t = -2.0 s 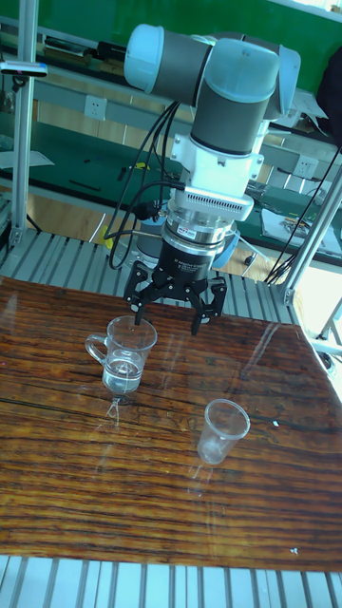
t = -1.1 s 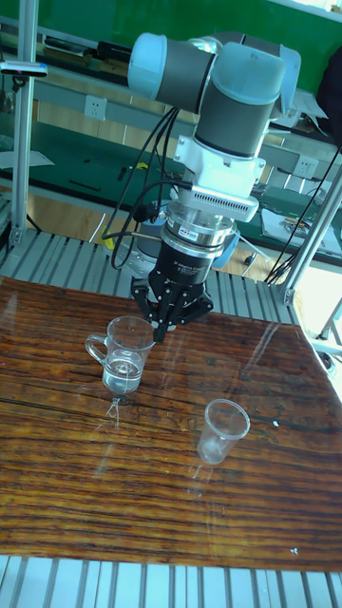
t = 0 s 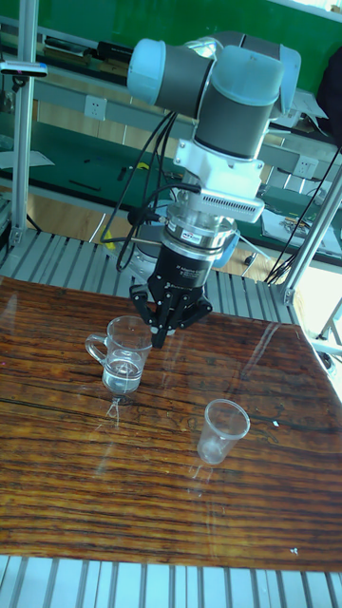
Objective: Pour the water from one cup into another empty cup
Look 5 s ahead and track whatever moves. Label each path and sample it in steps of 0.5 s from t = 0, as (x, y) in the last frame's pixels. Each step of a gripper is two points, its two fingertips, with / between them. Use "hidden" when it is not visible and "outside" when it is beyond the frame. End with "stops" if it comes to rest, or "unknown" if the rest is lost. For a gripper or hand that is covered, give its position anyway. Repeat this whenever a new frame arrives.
black two-finger gripper: (154, 347)/(160, 348) (158, 345)/(163, 345) (165, 339)/(170, 338) (156, 334)/(160, 333) (127, 330)/(133, 330) (106, 337)/(114, 338) (107, 335)/(122, 337) (107, 334)/(126, 337) (106, 335)/(123, 339) (108, 329)/(127, 332) (108, 327)/(127, 330)

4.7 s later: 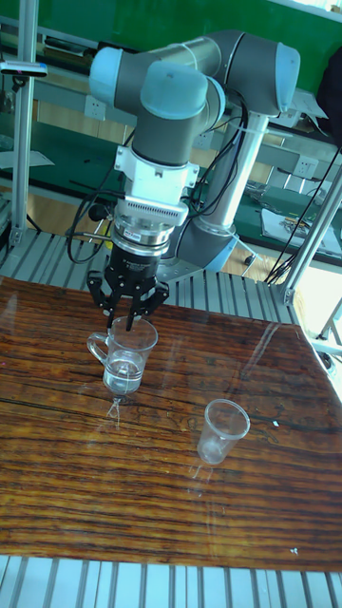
black two-finger gripper: (109, 328)/(128, 330) (107, 327)/(126, 330) (104, 330)/(122, 333) (101, 335)/(119, 338) (102, 334)/(118, 337) (103, 334)/(118, 337) (104, 333)/(118, 336) (104, 335)/(118, 337) stops

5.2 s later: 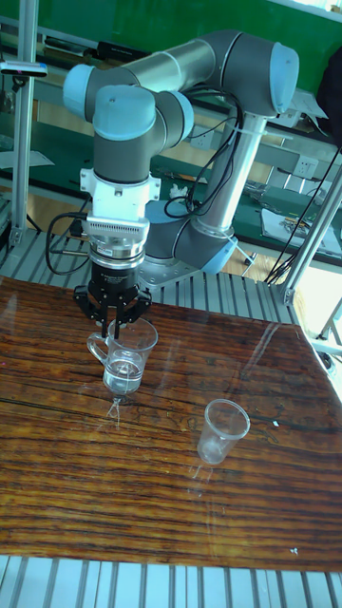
clear glass mug with handle: (125, 355) (125, 355) (126, 354) (127, 353) (129, 350) (138, 346) (148, 344) (148, 352) (148, 360) (140, 361) (131, 362)
black two-finger gripper: (104, 337)/(116, 338) (106, 338)/(116, 339) (108, 339)/(116, 339) (110, 338)/(116, 339) (113, 334)/(119, 335) (123, 327)/(129, 329) (136, 323)/(142, 324) (136, 330)/(142, 332) (137, 338)/(143, 340) (130, 339)/(136, 341) (121, 340)/(127, 342)

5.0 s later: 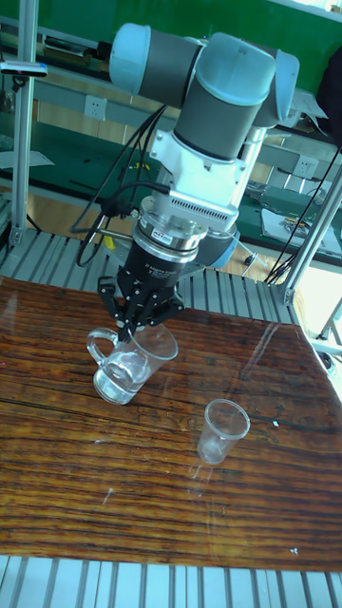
clear glass mug with handle: (131, 362) (126, 360) (120, 357) (138, 366) (156, 375) (164, 384) (168, 388) (172, 391) (184, 399) (190, 403) (190, 406)
black two-finger gripper: (121, 340)/(127, 342) (117, 337)/(123, 340) (113, 334)/(119, 337) (133, 342)/(138, 345) (152, 350)/(158, 354) (163, 358)/(169, 362) (169, 362)/(174, 366) (175, 365)/(180, 369) (188, 373)/(192, 376) (195, 378)/(199, 381) (197, 380)/(201, 384)

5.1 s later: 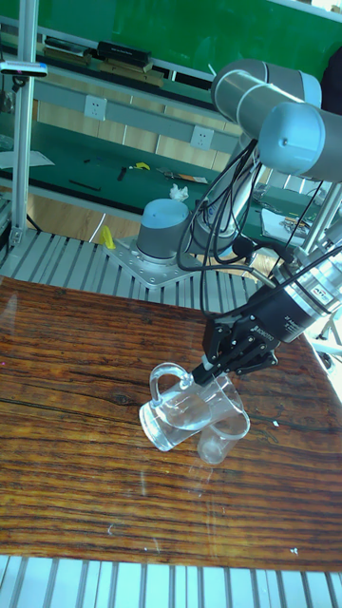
black two-finger gripper: (197, 380)/(201, 384) (197, 379)/(201, 383) (198, 381)/(202, 385) (199, 384)/(203, 387) (200, 385)/(204, 388) (202, 383)/(206, 387) (202, 382)/(206, 386) (203, 381)/(207, 385) (205, 381)/(208, 386) stops

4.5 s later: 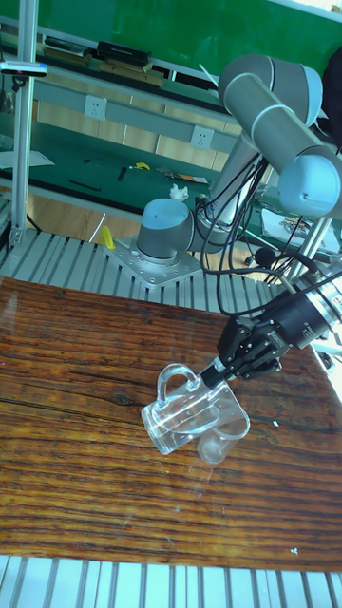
black two-finger gripper: (206, 381)/(209, 386) (207, 381)/(211, 386) (209, 381)/(213, 385) (210, 381)/(214, 385) (210, 381)/(213, 385) (209, 381)/(213, 385) (209, 381)/(213, 385) (210, 381)/(214, 385) (211, 380)/(215, 385) stops

